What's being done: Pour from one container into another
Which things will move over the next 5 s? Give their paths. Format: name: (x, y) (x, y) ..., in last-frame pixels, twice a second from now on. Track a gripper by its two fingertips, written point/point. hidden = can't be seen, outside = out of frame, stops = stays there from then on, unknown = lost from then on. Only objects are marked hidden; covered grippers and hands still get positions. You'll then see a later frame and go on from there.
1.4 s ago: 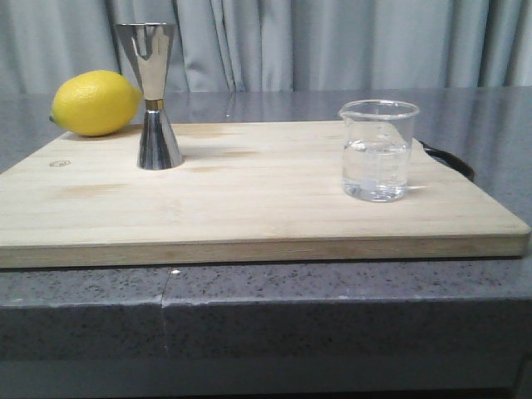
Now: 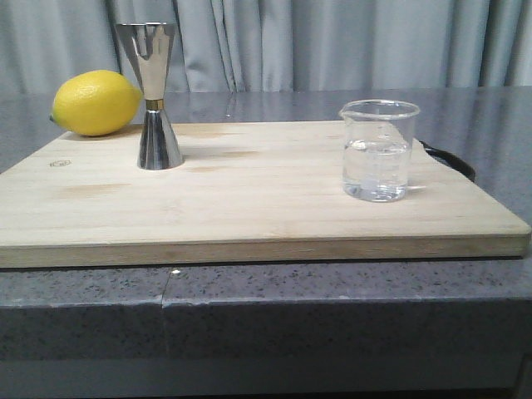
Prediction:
robot's left gripper: outside outside outside outside outside outside outside (2, 64)/(23, 40) (89, 78)/(91, 71) (152, 89)/(159, 91) (182, 94)/(189, 97)

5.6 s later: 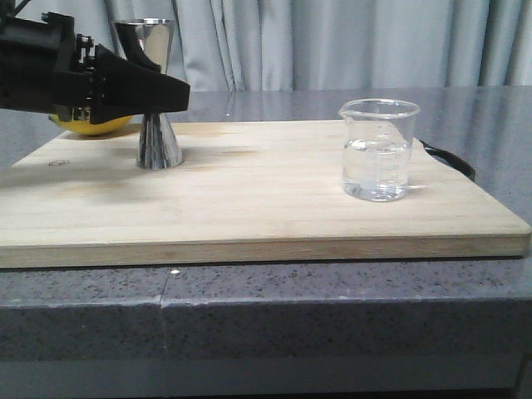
steel double-cone jigger: (152, 94) (147, 72) stops
small clear glass beaker: (377, 150) (377, 150) (377, 150) (377, 150) (377, 150) (377, 150) (377, 150) (377, 150) (375, 146) (361, 99) (337, 45)
robot's left gripper: (184, 95)/(187, 97) (180, 65)/(184, 66) stops
robot's right gripper: outside outside outside outside outside (466, 40)/(530, 25) (381, 121)/(440, 98) (331, 162)/(387, 141) (337, 153)/(376, 138) (326, 87)/(366, 82) outside

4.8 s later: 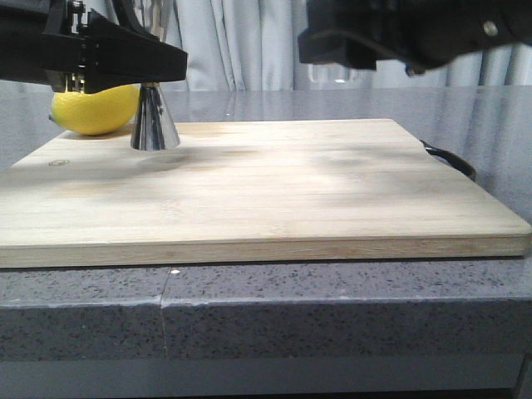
robot's right gripper: (301, 38)/(340, 34) outside outside outside outside outside outside outside outside outside outside

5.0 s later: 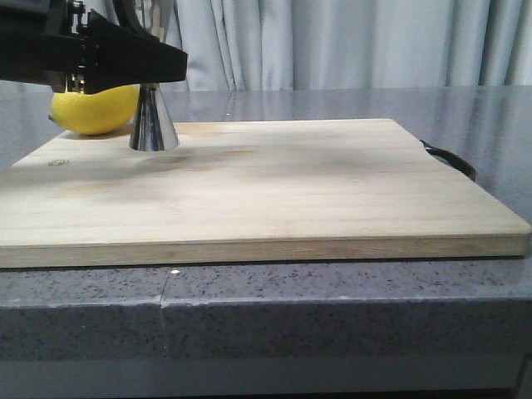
steel double-cone jigger: (148, 72) (148, 72) (148, 72) (148, 72) (148, 72) (148, 72) (148, 72) (148, 72) (148, 72) (151, 76) (167, 86)
small clear glass beaker: hidden hidden hidden (390, 2) (374, 67) (367, 93) (362, 113) stops
robot's left gripper: (180, 65)/(184, 65) (180, 65)/(184, 65) (180, 65)/(184, 65) (180, 65)/(184, 65) (180, 65)/(184, 65) (180, 65)/(184, 65) (180, 65)/(184, 65) (180, 65)/(184, 65) (180, 65)/(184, 65) (180, 65)/(184, 65) (207, 80)/(211, 82)
robot's right gripper: outside outside outside outside (352, 70)/(392, 65) (336, 112)/(374, 106) (327, 118)/(381, 109) (354, 116)/(419, 111) (397, 94)/(468, 91) (395, 97)/(465, 91) (395, 90)/(465, 83)

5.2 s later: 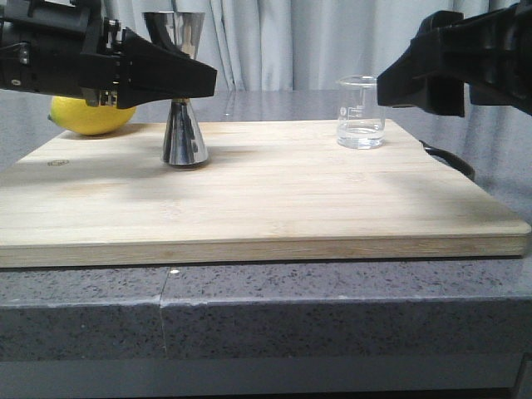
robot's left gripper: (210, 79)/(214, 81) (207, 86)/(212, 88) (207, 86)/(212, 89) (198, 94)/(208, 100) (101, 86)/(112, 96) outside outside stops
robot's right gripper: (395, 87)/(465, 80) (394, 86)/(465, 79) (394, 80)/(465, 72) (399, 77)/(470, 69) outside outside outside stops

